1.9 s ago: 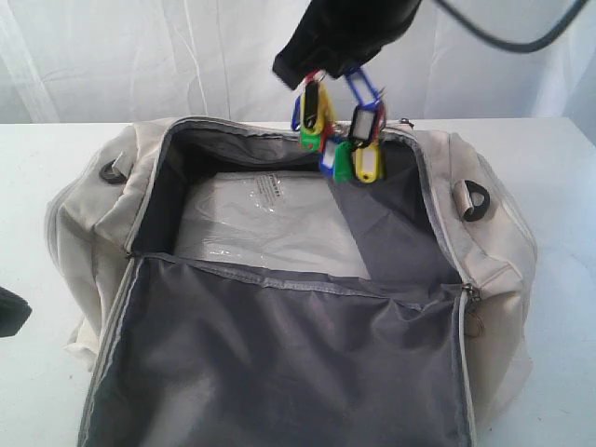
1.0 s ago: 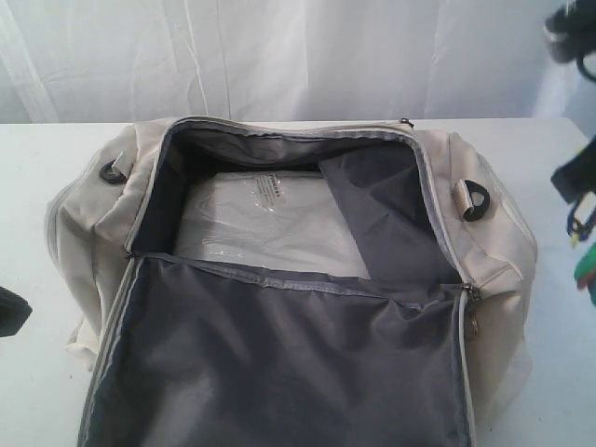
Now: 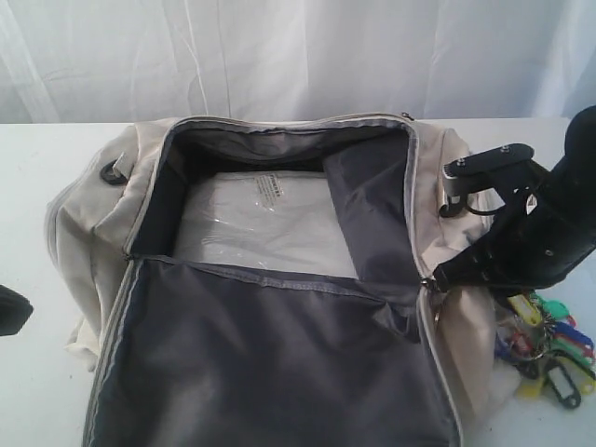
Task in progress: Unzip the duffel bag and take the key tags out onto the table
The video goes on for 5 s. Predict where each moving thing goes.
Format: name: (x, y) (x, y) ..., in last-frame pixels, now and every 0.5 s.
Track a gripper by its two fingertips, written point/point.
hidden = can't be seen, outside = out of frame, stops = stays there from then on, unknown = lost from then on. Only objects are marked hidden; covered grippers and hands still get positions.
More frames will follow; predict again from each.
robot's left gripper: (17, 316)/(20, 319) (19, 311)/(22, 314) outside outside outside outside outside stops
robot's right gripper: (474, 298)/(495, 292) (480, 268)/(542, 251) outside outside stops

